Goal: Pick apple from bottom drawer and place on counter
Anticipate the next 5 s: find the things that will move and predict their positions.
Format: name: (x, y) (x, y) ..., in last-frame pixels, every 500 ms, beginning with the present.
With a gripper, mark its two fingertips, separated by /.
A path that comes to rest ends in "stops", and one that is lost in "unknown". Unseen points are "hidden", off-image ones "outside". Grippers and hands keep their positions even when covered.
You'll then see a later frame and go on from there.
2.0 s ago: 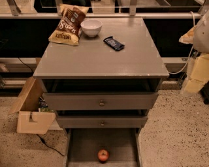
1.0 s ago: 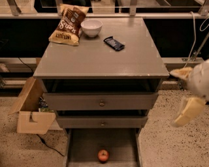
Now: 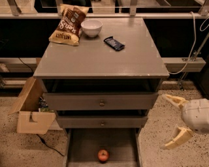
robot gripper with yellow fingers: (162, 96)/(160, 147) (158, 100)/(157, 150) (154, 109)/(151, 156) (145, 117)/(142, 159) (136, 125)/(133, 162) (125, 131)/(120, 164) (122, 133)/(117, 164) (119, 136)/(111, 165) (117, 137)/(108, 163) (115, 137)/(105, 163) (112, 139)/(102, 164)

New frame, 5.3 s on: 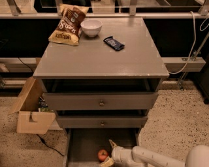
red apple: (103, 155) (103, 155) (103, 155) (104, 156) (104, 156) (110, 155) (120, 152) (127, 148) (132, 144) (136, 141) (141, 127)
robot gripper with yellow fingers: (109, 140)/(100, 165) (107, 141)/(98, 166) (107, 142)/(99, 166) (106, 144)/(99, 165) (105, 147)/(100, 163) (109, 147)/(106, 162) (119, 144)/(117, 159) (124, 139)/(124, 156) (128, 135)/(129, 153) (133, 130)/(134, 150) (137, 116)/(142, 139)

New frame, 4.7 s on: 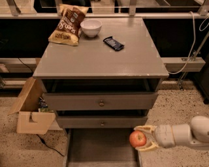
red apple: (138, 139) (142, 127) (148, 121) (157, 107) (167, 83) (165, 77) (160, 62) (151, 52) (142, 48) (137, 45) (133, 43)
robot gripper with yellow fingers: (134, 129)/(136, 149) (137, 116)/(143, 139) (143, 110)/(148, 133) (152, 95)/(156, 117) (161, 70)/(164, 92) (160, 65)/(162, 86) (157, 50)/(156, 68) (149, 42)/(146, 56) (141, 39)/(136, 51) (136, 36)/(131, 47) (132, 36)/(126, 45)

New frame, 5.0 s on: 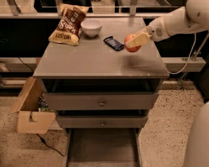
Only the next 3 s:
red apple: (133, 43) (130, 45) (129, 46) (128, 47) stops
robot gripper with yellow fingers: (132, 36)/(126, 45) (129, 38)/(123, 47) (128, 40)/(121, 48) (127, 40)/(120, 48) (129, 39)/(121, 49) (132, 36)/(121, 50) (135, 34)/(122, 51)

